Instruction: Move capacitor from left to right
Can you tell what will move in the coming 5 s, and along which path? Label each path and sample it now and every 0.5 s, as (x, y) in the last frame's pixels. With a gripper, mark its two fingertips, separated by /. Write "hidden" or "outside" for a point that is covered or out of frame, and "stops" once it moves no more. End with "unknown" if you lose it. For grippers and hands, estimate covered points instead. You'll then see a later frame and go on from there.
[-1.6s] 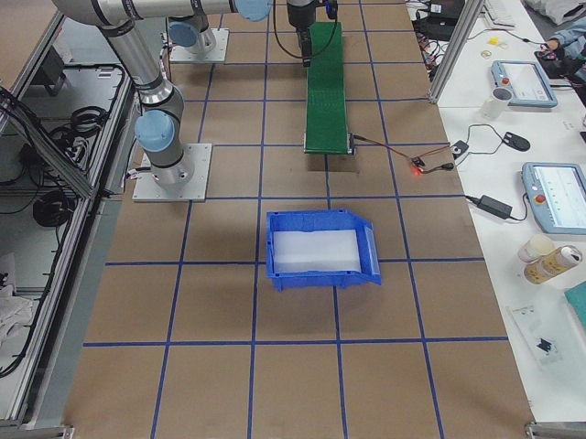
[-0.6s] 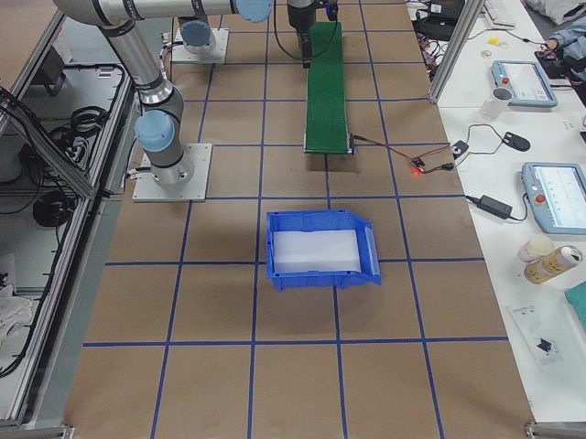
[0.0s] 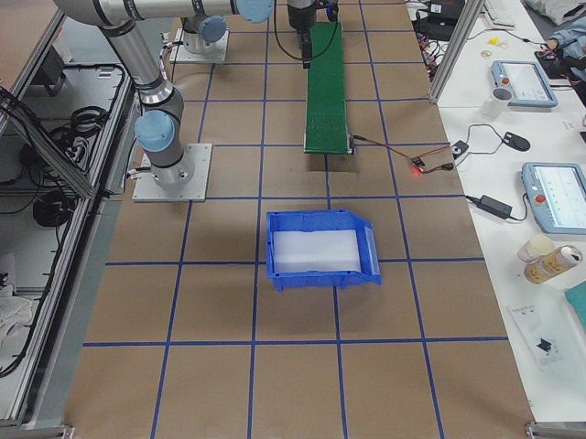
robot's left gripper: outside outside outside outside/(302, 1) outside/(300, 3) outside/(300, 4) outside/(300, 0) outside outside (332, 15)/(332, 18) (329, 25)/(329, 28)
robot's right gripper: (303, 50)/(307, 69) (303, 51)/(307, 69) (303, 52)/(307, 70) (303, 52)/(307, 70) (303, 52)/(307, 70) (303, 51)/(307, 70) (303, 51)/(307, 69) (303, 52)/(307, 70) (305, 59)/(309, 77) (320, 80)/(324, 98) (333, 103)/(337, 120)

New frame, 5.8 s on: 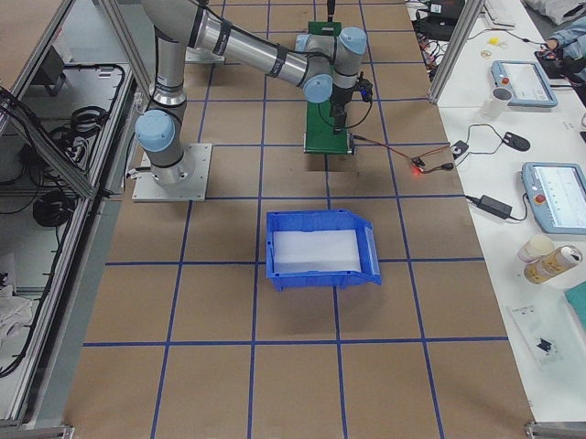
small dark capacitor: (328, 29) (328, 35) (328, 41) (328, 47) hidden hidden hidden hidden hidden hidden hidden
robot's left gripper: (329, 16)/(329, 25) outside outside outside/(310, 7) stops

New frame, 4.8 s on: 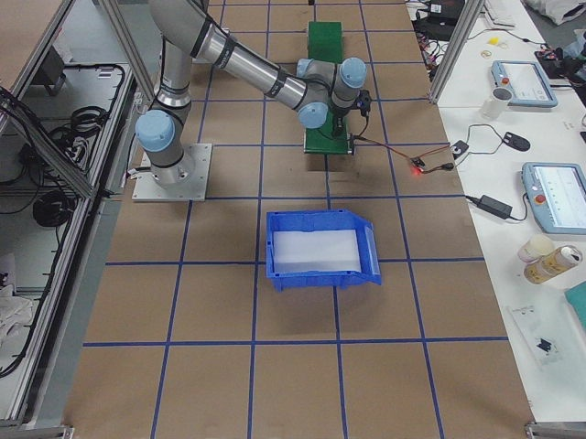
small dark capacitor: hidden hidden hidden hidden hidden hidden (333, 128) (353, 132) (347, 170) (337, 212) (329, 241)
robot's right gripper: (333, 113)/(334, 134) (333, 113)/(334, 134) (333, 113)/(334, 134) (333, 113)/(334, 134) (334, 113)/(335, 134) (335, 124)/(336, 134) (338, 125)/(339, 132) (361, 126)/(362, 134) (360, 167)/(363, 175) (342, 218)/(347, 227) (334, 240)/(339, 249)

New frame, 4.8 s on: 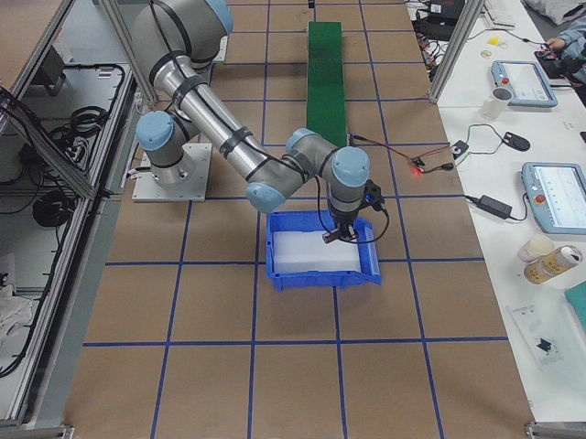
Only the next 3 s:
small dark capacitor: (331, 236) (325, 248) (329, 250) stops
robot's right gripper: (338, 233)/(343, 242) (331, 242)/(336, 252) (330, 225)/(342, 249) (324, 171)/(336, 195) (327, 92)/(334, 112) (318, 57)/(322, 75) (315, 54)/(319, 72)

